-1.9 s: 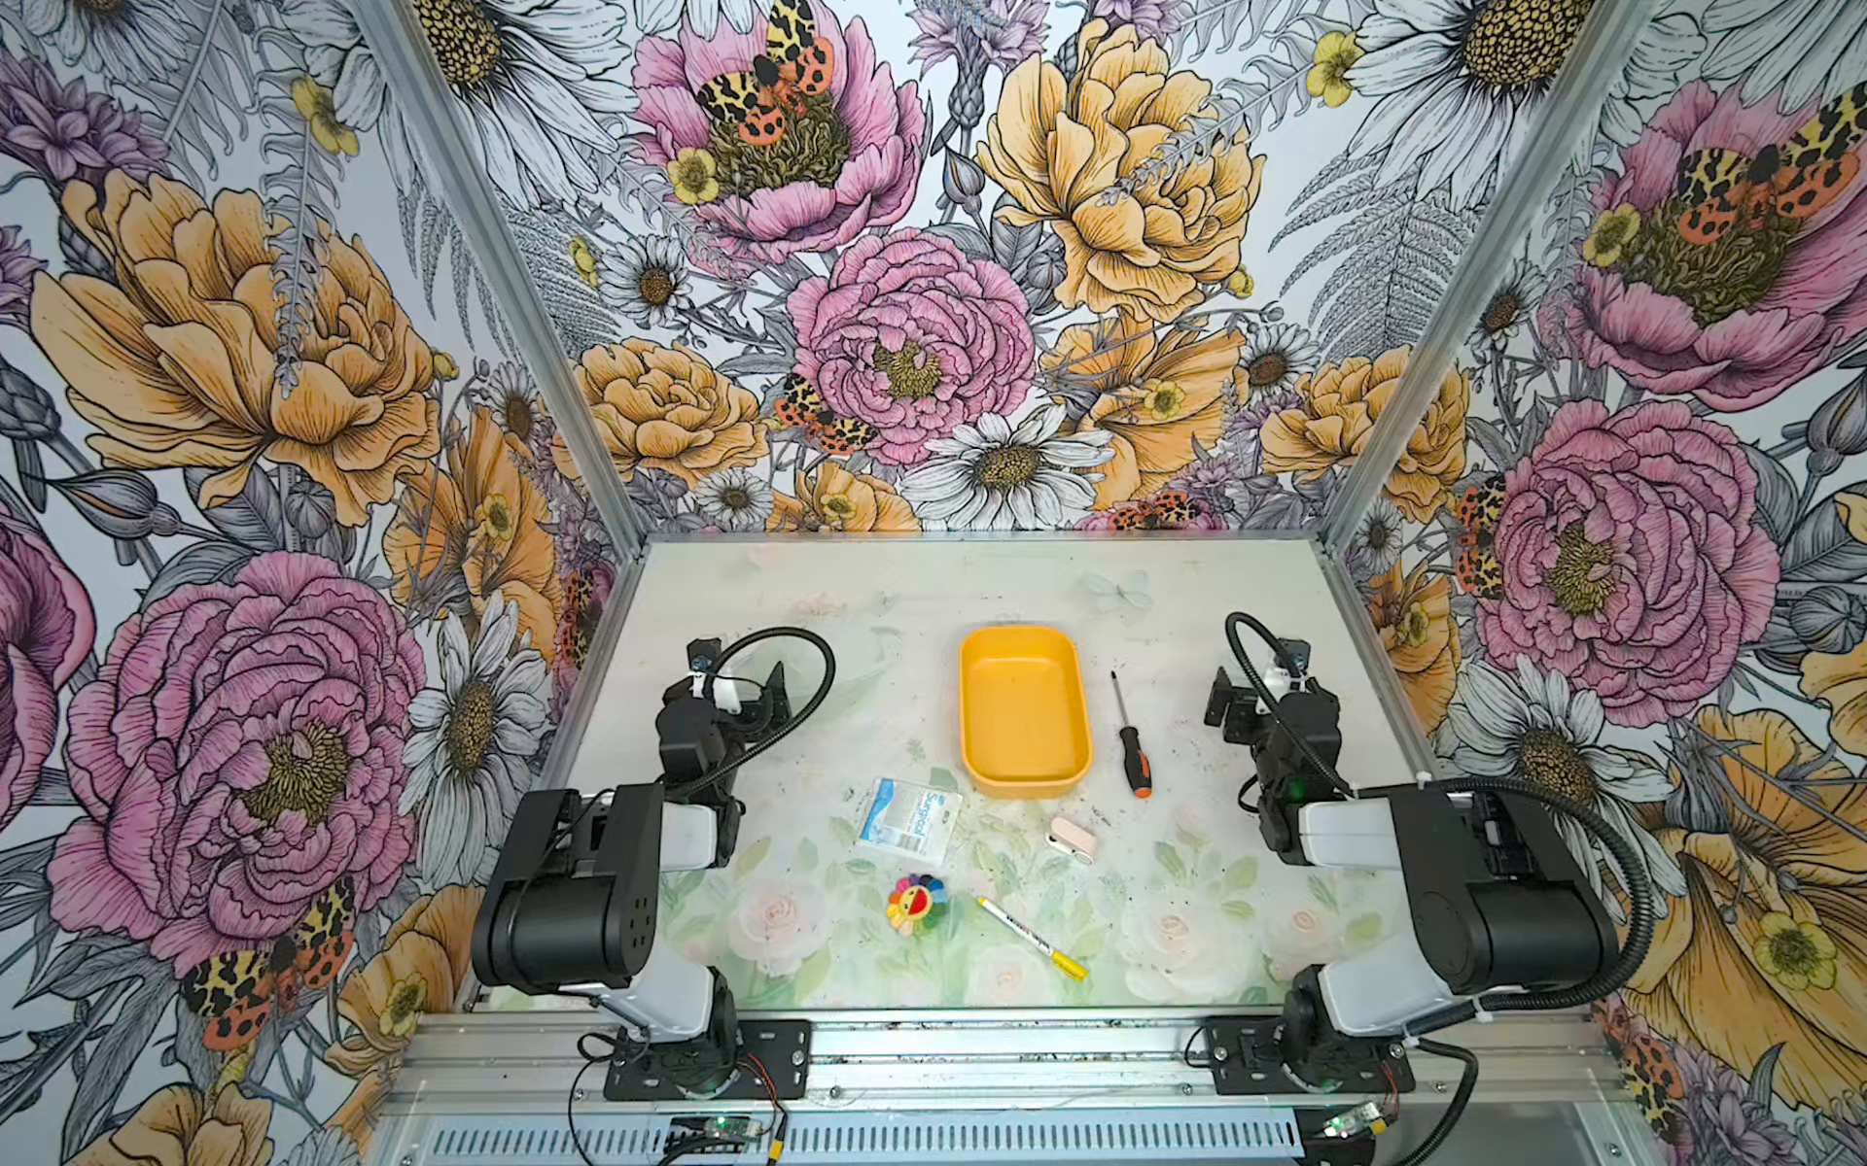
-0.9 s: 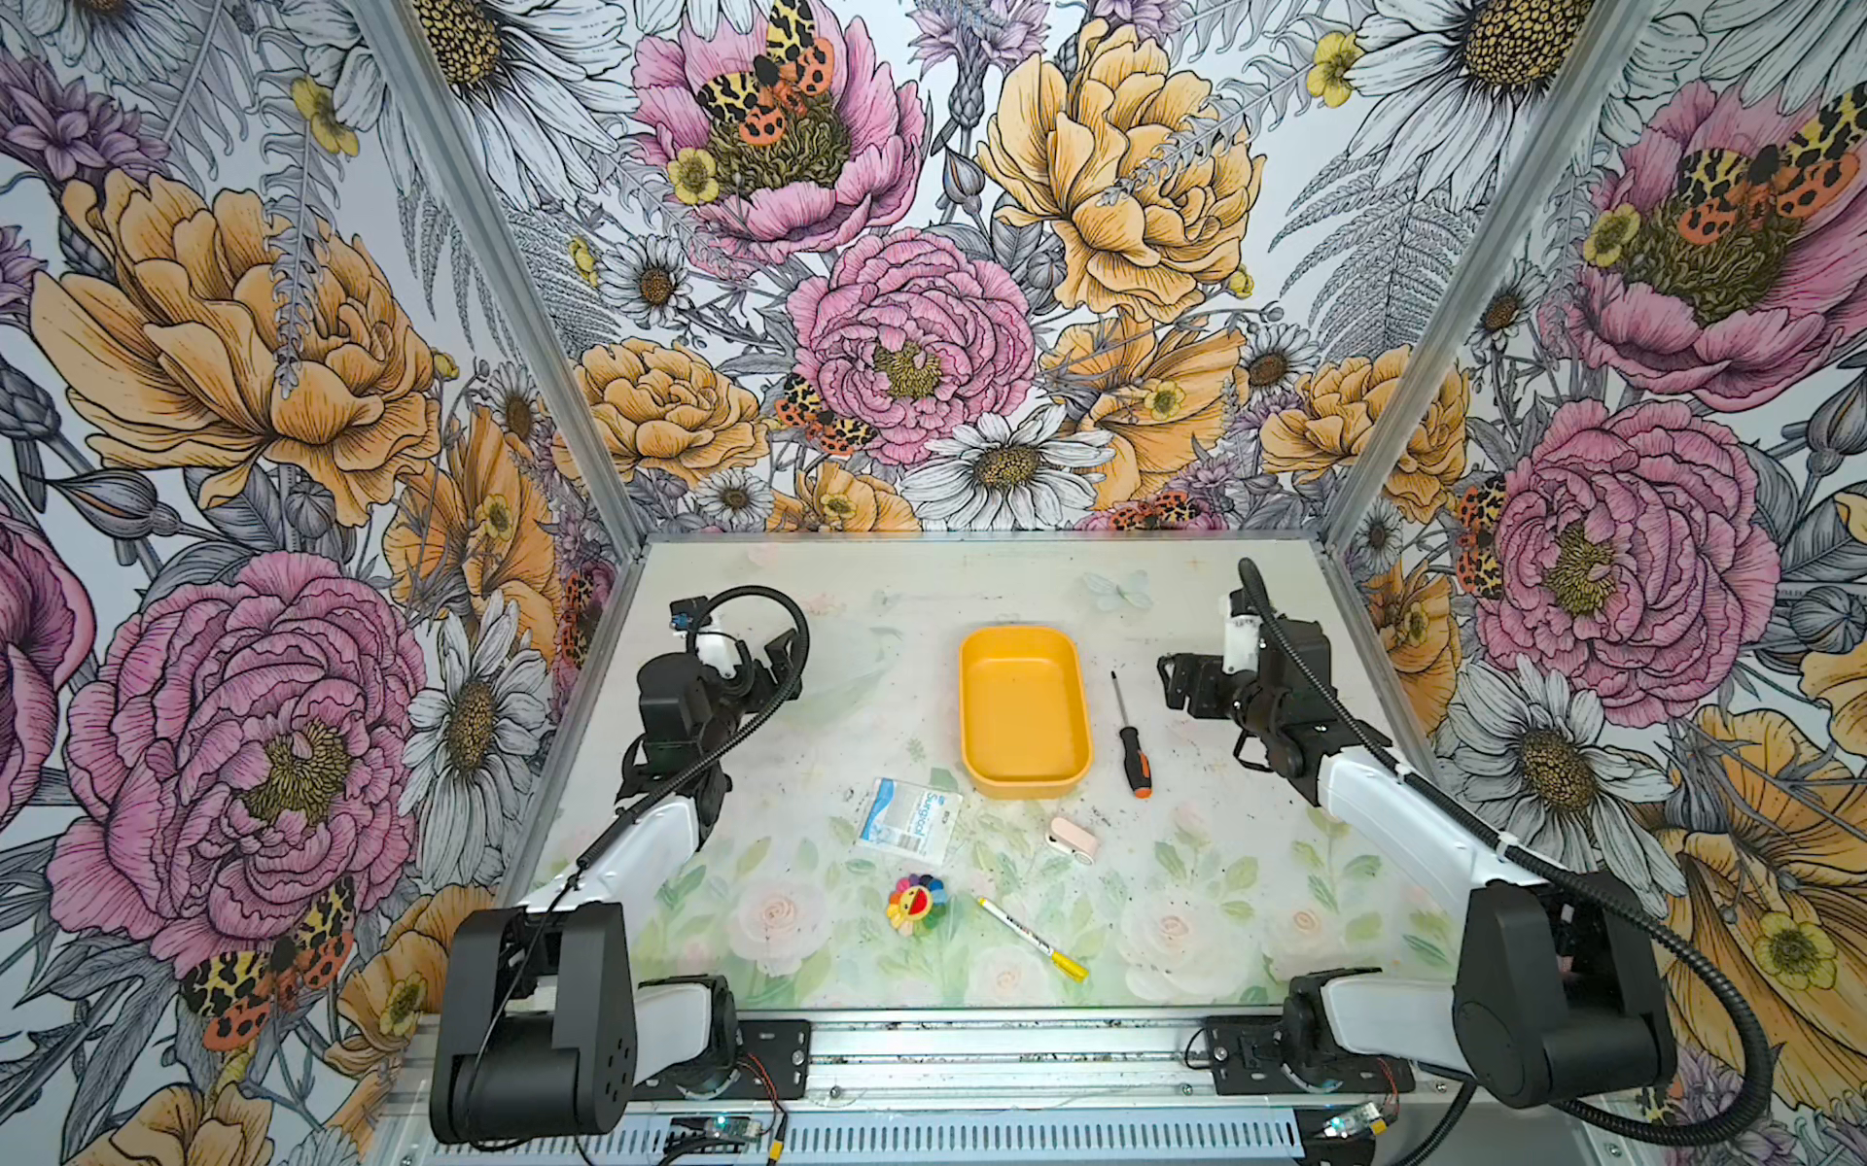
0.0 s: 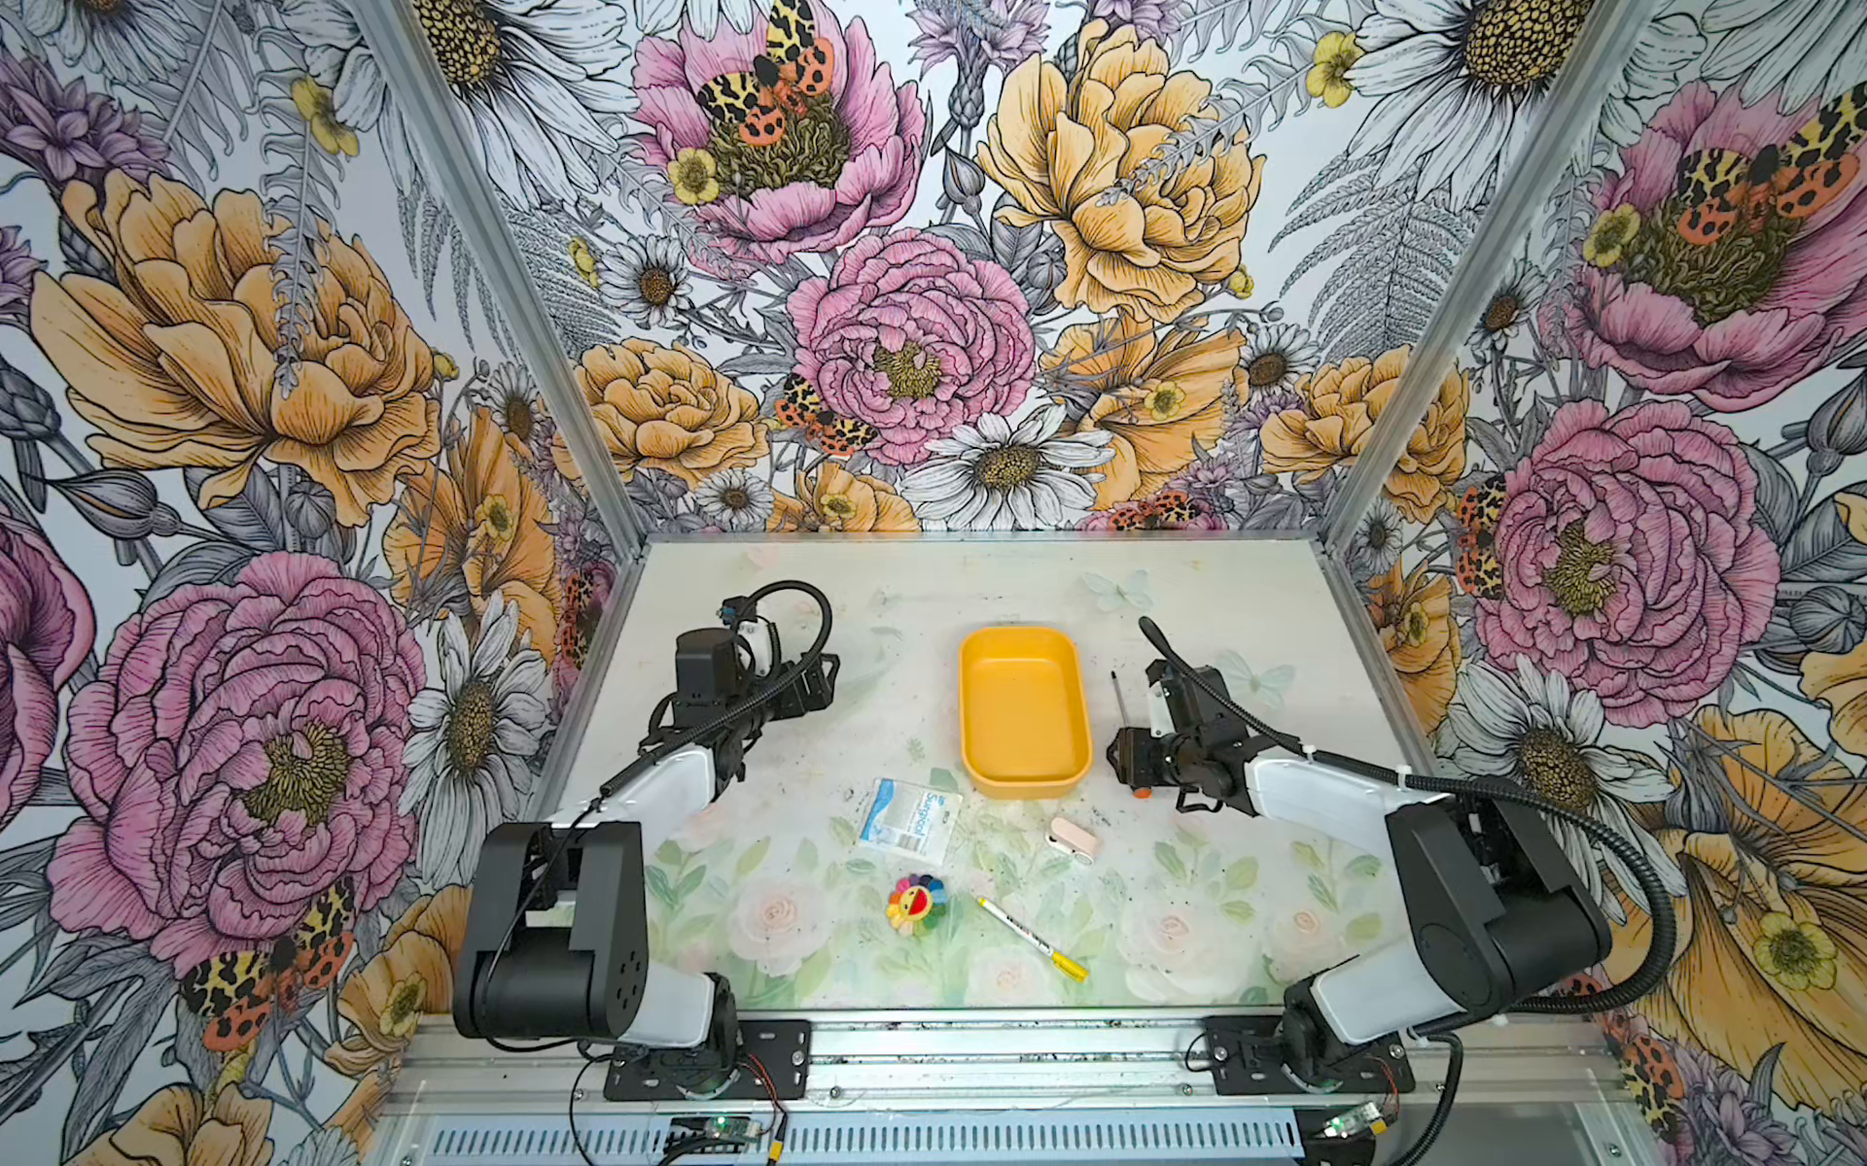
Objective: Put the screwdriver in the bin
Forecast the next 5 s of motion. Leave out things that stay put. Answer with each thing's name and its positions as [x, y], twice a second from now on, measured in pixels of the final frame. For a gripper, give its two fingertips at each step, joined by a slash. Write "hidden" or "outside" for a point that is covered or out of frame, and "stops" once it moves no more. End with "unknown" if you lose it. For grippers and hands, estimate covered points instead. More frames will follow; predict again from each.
black and orange screwdriver: [1129, 740] [1129, 740] [1132, 702] [1110, 603] [1037, 647] [1030, 698] [1031, 710] stops
right gripper: [1109, 755]/[1147, 743] [1119, 769]/[1146, 761] [1125, 727]/[1145, 721] [1099, 626]/[1120, 620] [1028, 670]/[1049, 664] [1019, 722]/[1042, 716] [1021, 736]/[1044, 730] stops

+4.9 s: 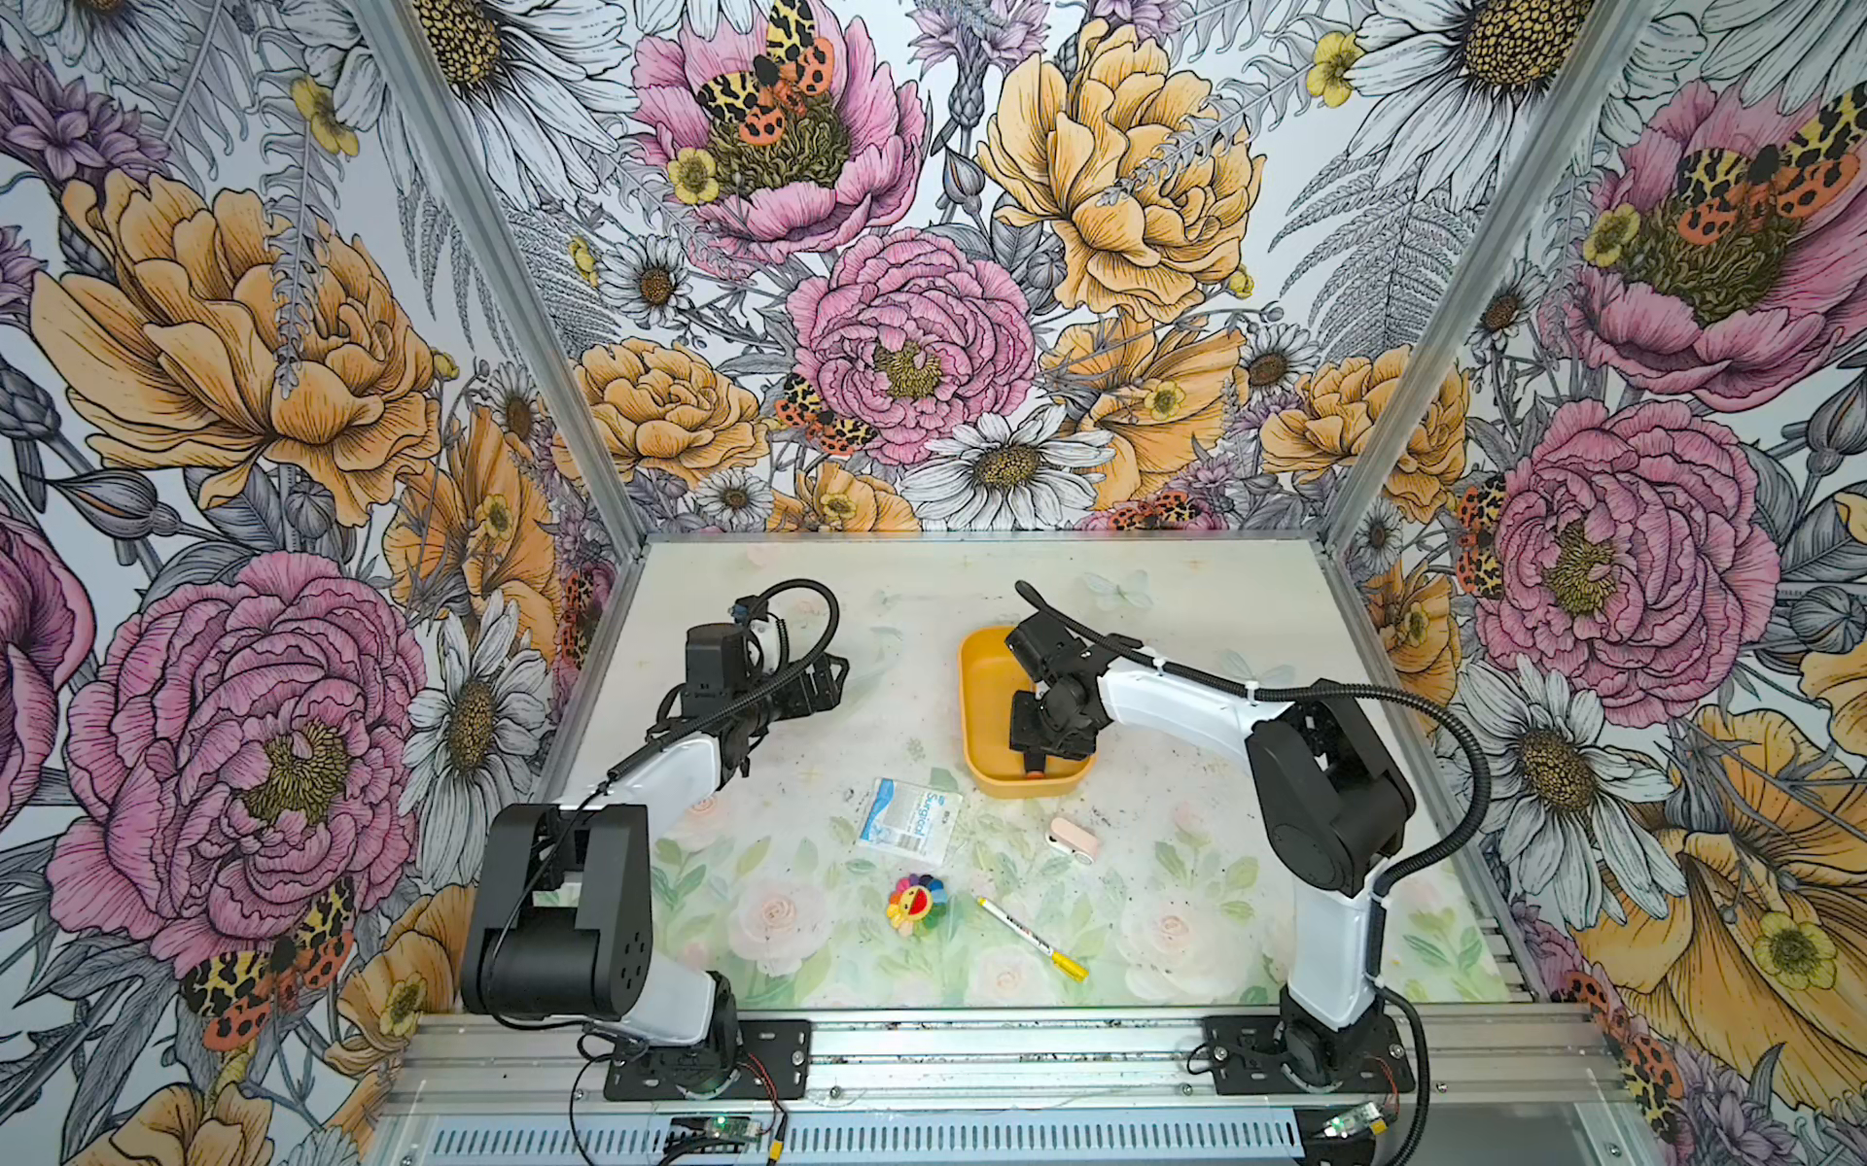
left gripper: [823, 656]/[849, 668] [817, 653]/[842, 664] [784, 649]/[818, 655] [729, 663]/[780, 661] stops
right gripper: [1012, 743]/[1050, 737] [1020, 727]/[1060, 719] [1091, 689]/[1129, 675] [1212, 675]/[1262, 669] [1231, 663]/[1290, 663] [1236, 674]/[1297, 674] [1219, 679]/[1280, 676] stops

